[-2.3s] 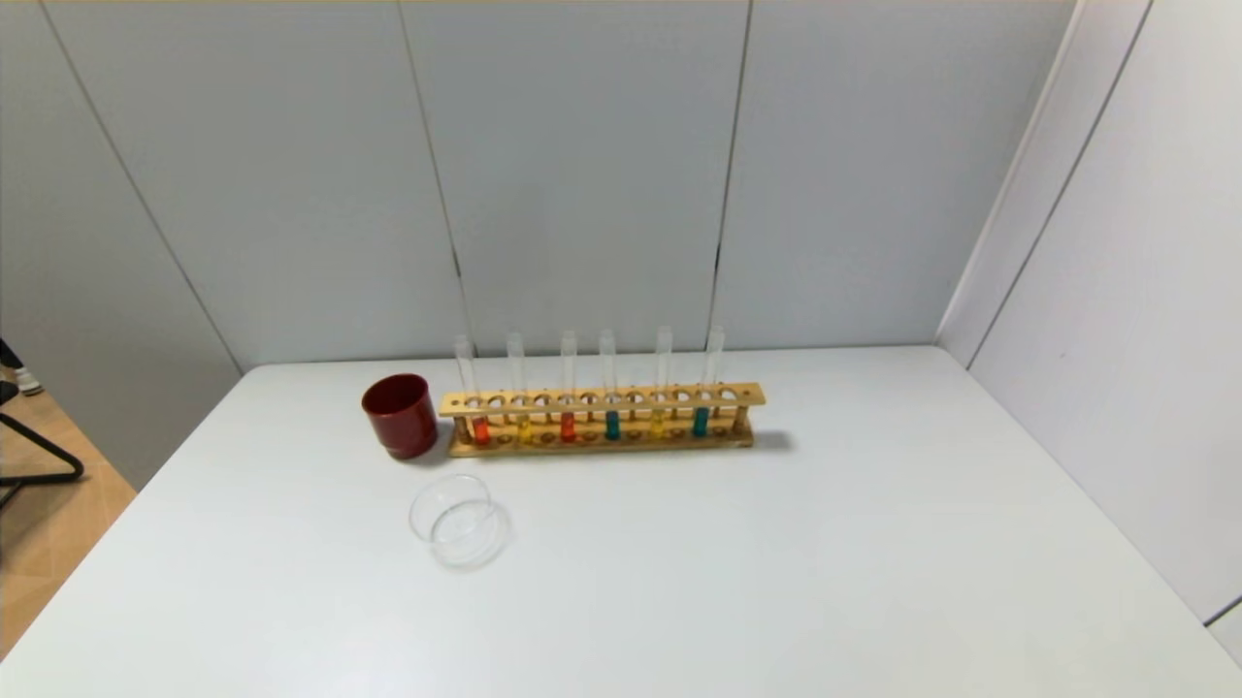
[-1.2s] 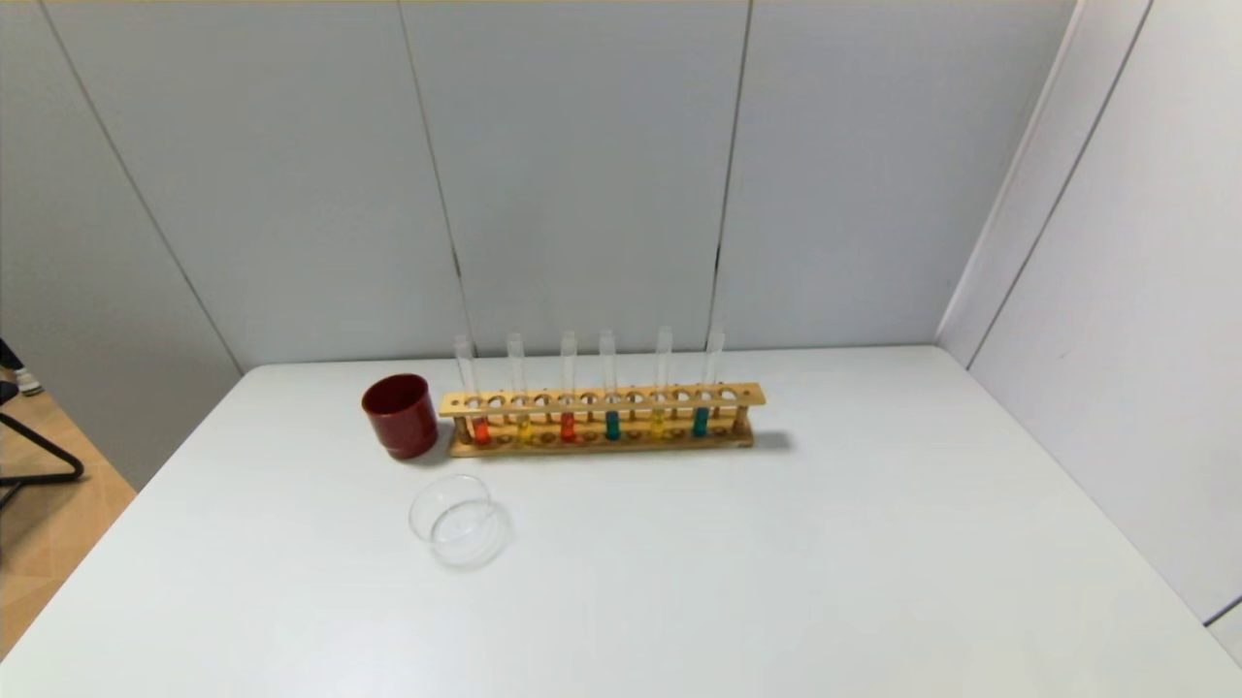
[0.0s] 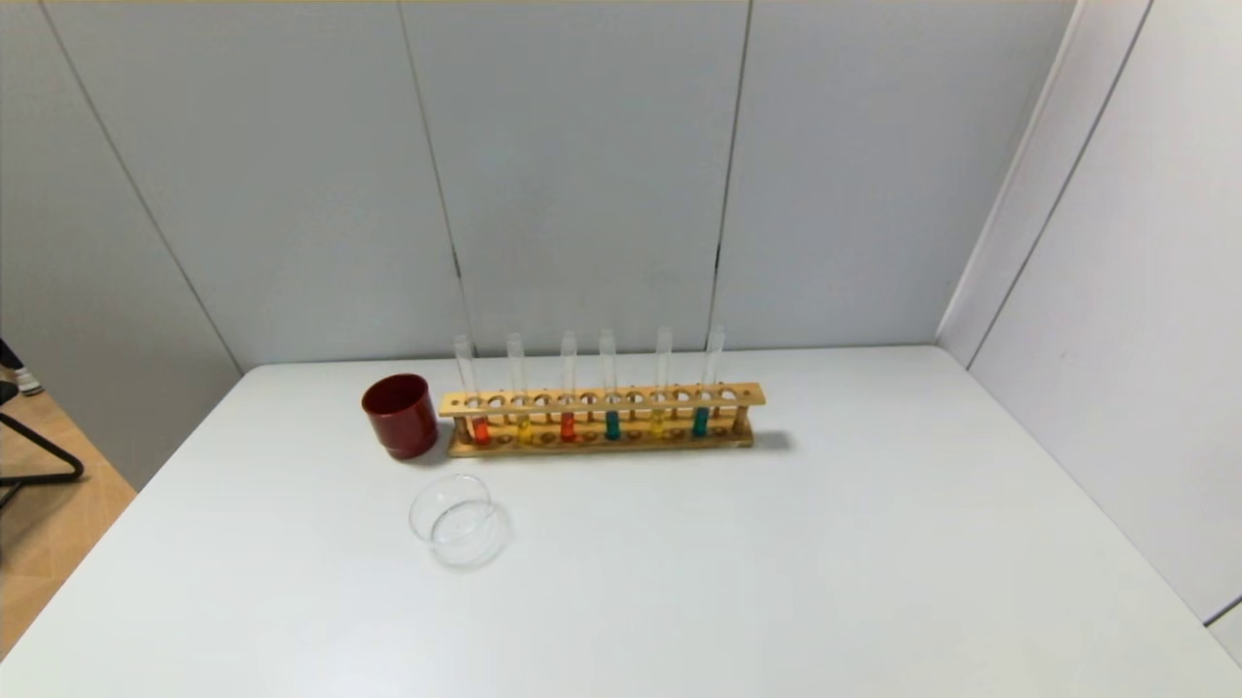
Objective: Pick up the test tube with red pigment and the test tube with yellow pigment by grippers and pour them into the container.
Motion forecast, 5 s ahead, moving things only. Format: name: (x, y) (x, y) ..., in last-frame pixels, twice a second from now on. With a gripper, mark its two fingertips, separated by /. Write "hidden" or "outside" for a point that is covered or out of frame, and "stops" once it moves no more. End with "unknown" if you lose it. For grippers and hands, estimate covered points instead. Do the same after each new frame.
test tube with red pigment: (472, 390) (472, 390) (472, 390) (472, 390) (472, 390) (472, 390) (472, 390) (472, 390) (468, 379) (464, 367) (460, 355)
robot's left gripper: outside outside/(116, 277) (202, 262)/(304, 266) (297, 317)/(379, 321) (367, 353)/(440, 359) (405, 359)/(474, 367) (423, 372)/(489, 381) (438, 373)/(502, 382) (451, 373)/(501, 379) (479, 374)/(490, 376) (471, 348)/(482, 350)

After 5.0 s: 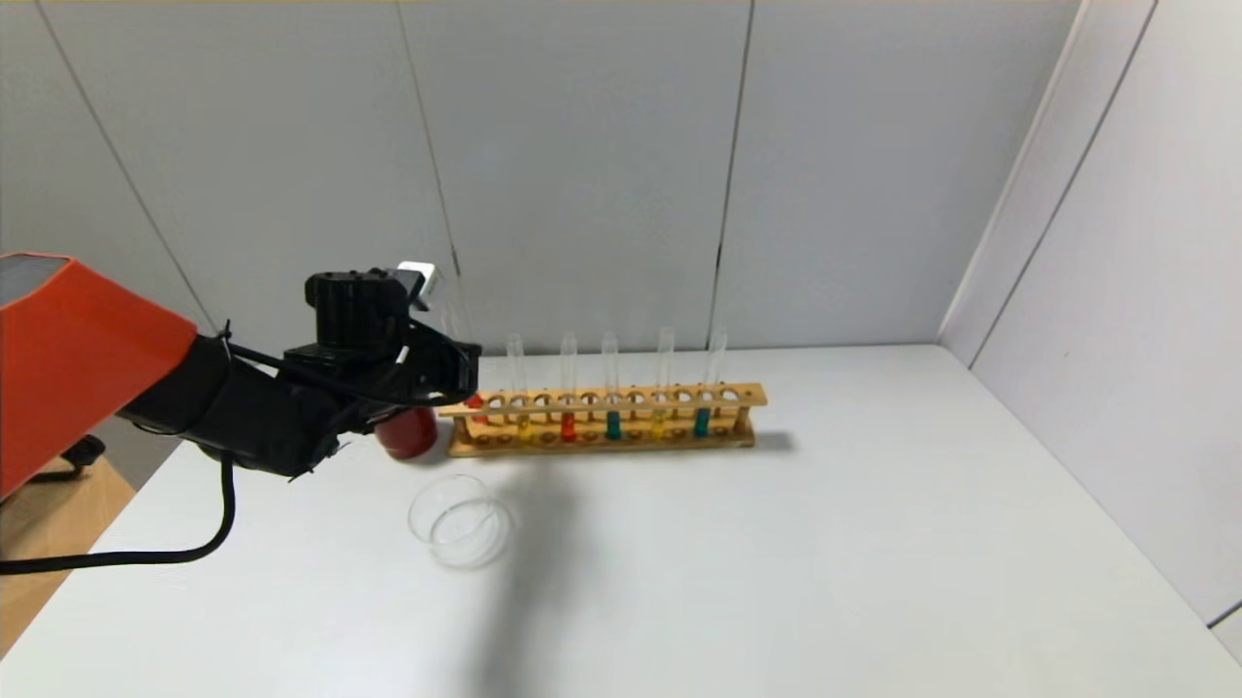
test tube with red pigment: (460, 355) (429, 319) (372, 302) (325, 298) (310, 313) (314, 325) (309, 344) (294, 365) (293, 351) (314, 351) (329, 345)
robot's left gripper: (471, 348)/(482, 350) (439, 290)/(452, 291) (366, 294)/(379, 299) (337, 275)/(350, 281) (317, 317)/(331, 323) (333, 309)/(345, 320) (341, 332)/(347, 346) (320, 358)/(323, 375) (320, 345)/(322, 363) (347, 354)/(349, 370) (354, 346)/(355, 363)

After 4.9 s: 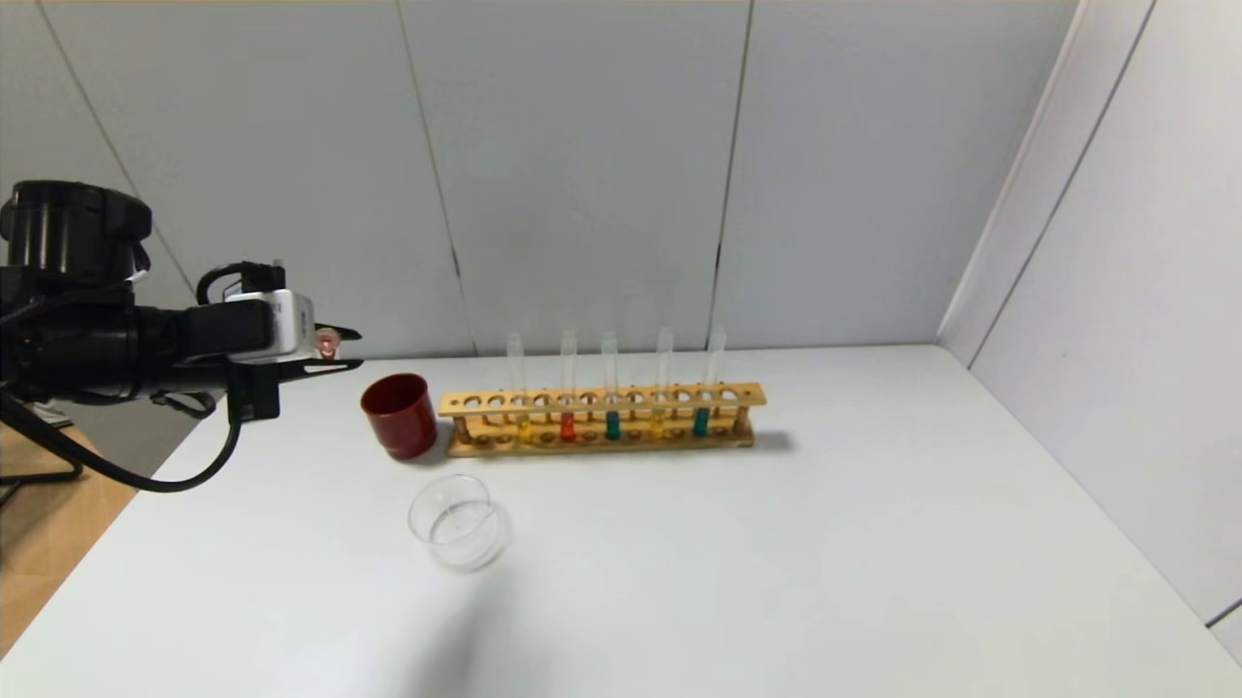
test tube with red pigment: (328, 345) (330, 346) (332, 347) (333, 352) (334, 353) (337, 356) (345, 365) (349, 375) (354, 378) (364, 372) (373, 366)
robot's left gripper: (354, 345)/(355, 362) (355, 346)/(355, 363) (357, 345)/(357, 362) (359, 350)/(359, 366) (359, 347)/(359, 364) (362, 349)/(361, 365) (374, 359)/(373, 375) (383, 365)/(382, 382) (385, 369)/(382, 386) (389, 363)/(387, 379) (398, 357)/(395, 372)

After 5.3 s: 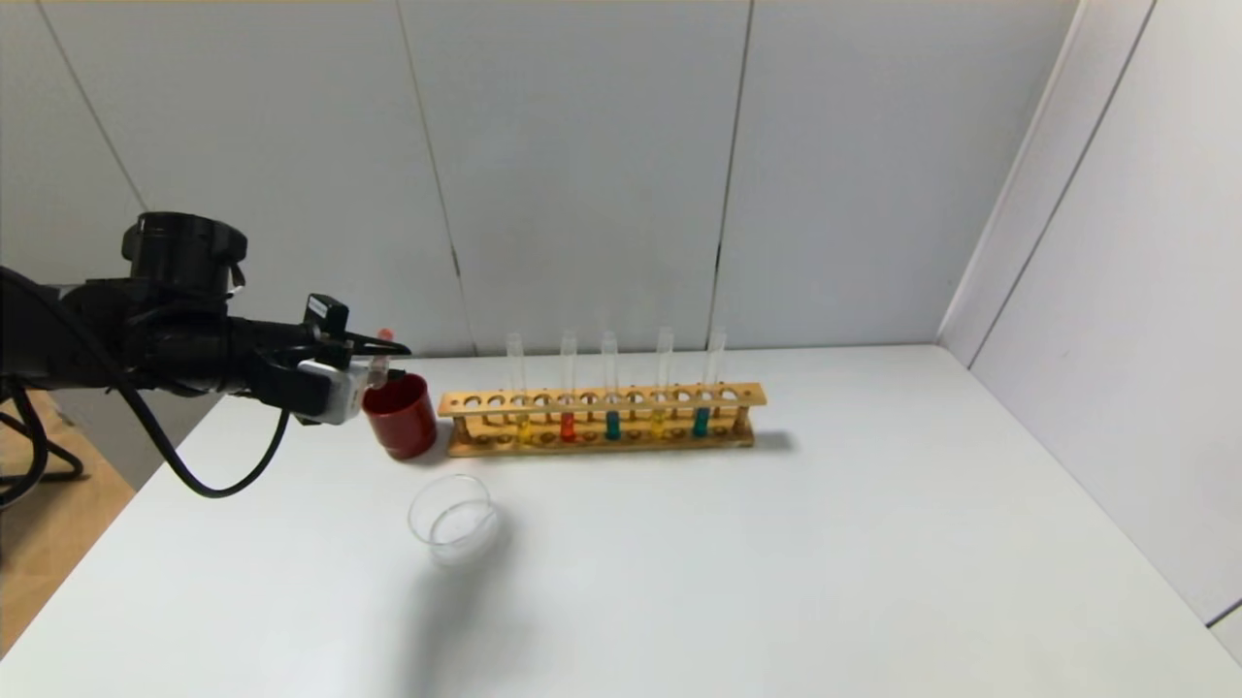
test tube with red pigment: (378, 363) (386, 355) (391, 357) (397, 355) (398, 356) (400, 355) (402, 353) (407, 351) (411, 349) stops
robot's left gripper: (404, 358)/(400, 372) (409, 353)/(406, 366) (414, 356)/(409, 369) (419, 358)/(415, 370) (421, 361)/(415, 373) (421, 365)/(416, 377) (426, 360)/(420, 371) (432, 359)/(426, 370) (432, 355)/(427, 366) stops

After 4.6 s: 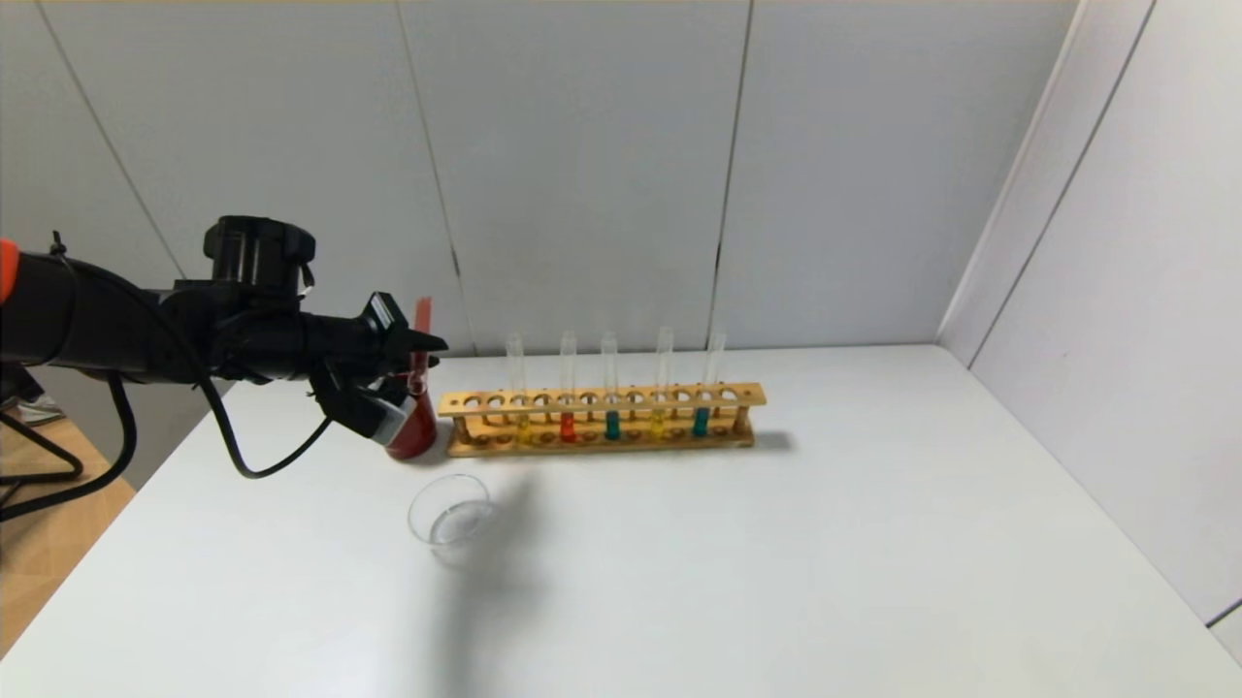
test tube with red pigment: (419, 347) (419, 352) (421, 356) (425, 357) (425, 356) (425, 355) (424, 351) (423, 347) (423, 339) (427, 327) (429, 319)
robot's left gripper: (442, 350)/(435, 361) (440, 355)/(434, 366) (444, 359)/(438, 369) (446, 362)/(440, 372) (447, 359)/(441, 369) (447, 361)/(440, 370) (446, 356)/(439, 366) (444, 348)/(437, 357) (446, 346)/(439, 355) (447, 333)/(440, 342) (450, 329)/(443, 337)

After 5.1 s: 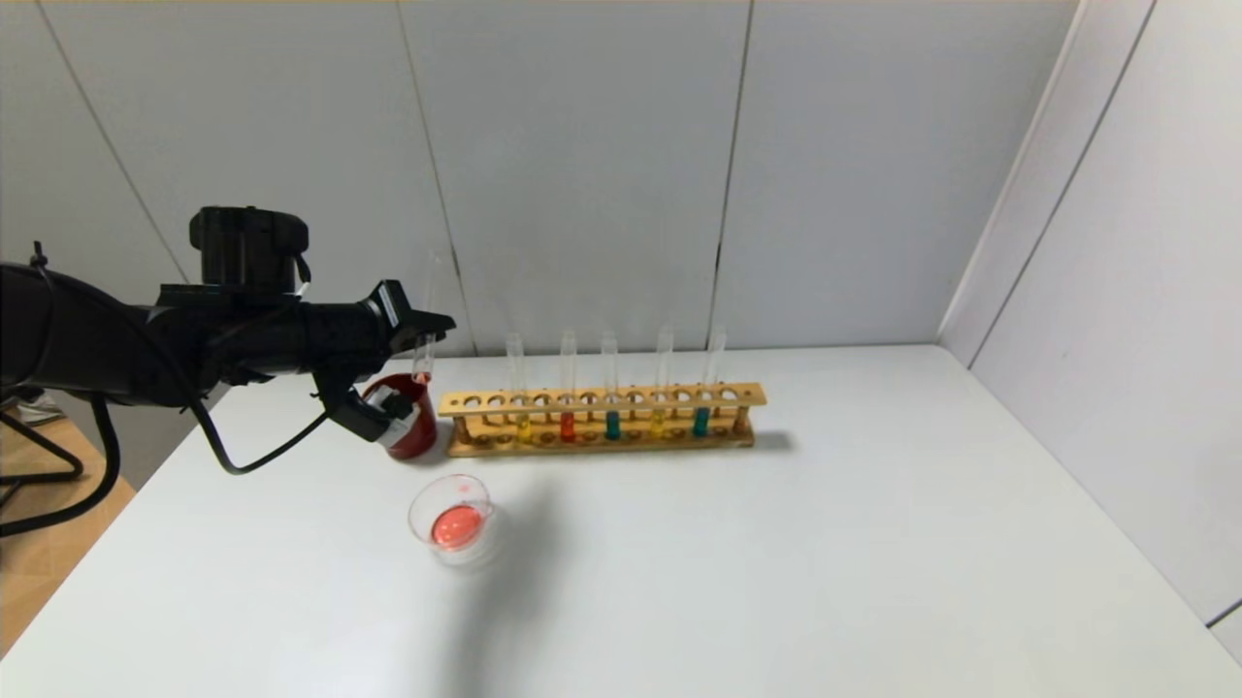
test tube with red pigment: (429, 318) (429, 316) (431, 306) (434, 299) (436, 285) (431, 284) (425, 285) (387, 247) (337, 194) (355, 217) (357, 255)
robot's left gripper: (449, 329)/(442, 337) (449, 327)/(442, 335) (450, 318)/(442, 326) (455, 313)/(447, 319) (457, 304)/(449, 309) (455, 301)/(446, 306) (452, 305)/(444, 312) (392, 265)/(390, 280) (349, 177)/(357, 192) (372, 199)/(382, 202) (363, 245)/(374, 248)

